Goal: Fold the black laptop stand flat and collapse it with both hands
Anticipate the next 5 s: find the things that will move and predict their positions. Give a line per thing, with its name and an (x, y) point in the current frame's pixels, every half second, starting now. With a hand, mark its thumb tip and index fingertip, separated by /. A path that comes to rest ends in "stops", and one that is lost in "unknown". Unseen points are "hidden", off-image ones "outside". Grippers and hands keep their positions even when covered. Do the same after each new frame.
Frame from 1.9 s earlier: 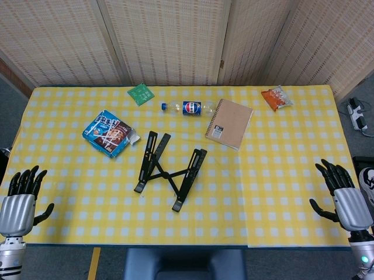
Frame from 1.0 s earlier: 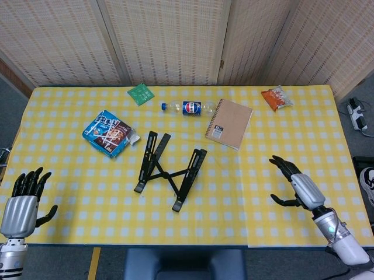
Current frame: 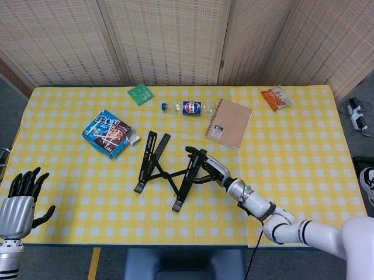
black folding laptop stand: (169, 170) (166, 173) (171, 188) (176, 195) (177, 197) stops
left robot hand: (54, 206)/(49, 173) (55, 206)/(50, 174) (58, 205)/(54, 173) (89, 202)/(91, 167) (120, 205)/(130, 178) (130, 209)/(138, 192) (138, 206)/(144, 195) (144, 205)/(149, 198) stops
right robot hand: (187, 178)/(188, 155) (179, 189)/(169, 174) (185, 219)/(162, 200) (197, 226)/(172, 207) (199, 230)/(173, 210) (195, 239)/(168, 219) (193, 240)/(166, 220) (192, 240)/(166, 220) (194, 240)/(168, 220) (195, 238)/(169, 218) (198, 235)/(173, 214)

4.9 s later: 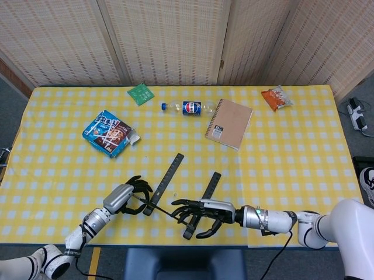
left robot hand: (146, 205)/(148, 201) (143, 201)/(145, 197) (140, 198)/(142, 194) (141, 198)/(143, 195) (142, 199)/(143, 195) (143, 199)/(144, 195) (144, 199)/(145, 196) (144, 200)/(146, 196) (145, 196)/(147, 191) (148, 196)/(156, 178) (149, 195)/(160, 164)
right robot hand: (196, 236)/(171, 216) (204, 230)/(180, 205) (208, 226)/(186, 198) (200, 230)/(183, 206) (195, 227)/(180, 210) (191, 224)/(178, 214) (194, 225)/(181, 216) (197, 225)/(184, 217) (220, 210)/(201, 197) (248, 198)/(218, 176) (255, 198)/(224, 172)

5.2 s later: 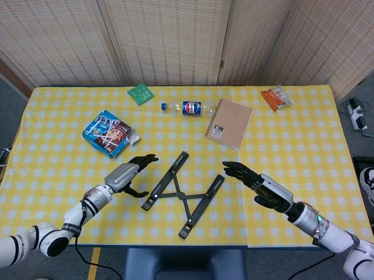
black folding laptop stand: (183, 194) (183, 194) (183, 194) (183, 194) (182, 194) (171, 193) stops
left robot hand: (148, 193)/(158, 159) (132, 178)/(141, 152) (124, 183)/(133, 156) (121, 186)/(129, 156) (119, 186)/(126, 157) (115, 187)/(122, 157) (117, 180)/(127, 155) (134, 173)/(152, 149) (142, 173)/(164, 150) (147, 173)/(169, 151) (148, 175)/(171, 153)
right robot hand: (255, 199)/(225, 172) (234, 212)/(220, 177) (234, 197)/(222, 175) (227, 190)/(215, 171) (220, 188)/(206, 170) (206, 180)/(192, 163) (203, 177)/(190, 159) (200, 197)/(182, 179) (196, 205)/(178, 190) (198, 207)/(180, 194) (194, 208)/(177, 195)

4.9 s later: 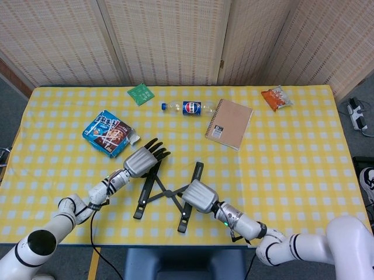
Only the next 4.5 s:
left robot hand: (148, 174)/(171, 153) (148, 175)/(171, 153) (150, 176)/(172, 155) (151, 180)/(175, 158) (155, 184)/(179, 160) (140, 174)/(155, 142) (133, 173)/(146, 140) (129, 173)/(140, 139) (129, 172)/(140, 138) (127, 171)/(137, 136)
right robot hand: (195, 208)/(178, 195) (191, 209)/(174, 195) (188, 209)/(169, 195) (182, 209)/(164, 195) (179, 209)/(161, 195) (171, 210)/(150, 199) (174, 212)/(149, 203) (177, 212)/(147, 203) (175, 211)/(152, 203) (174, 207)/(153, 197)

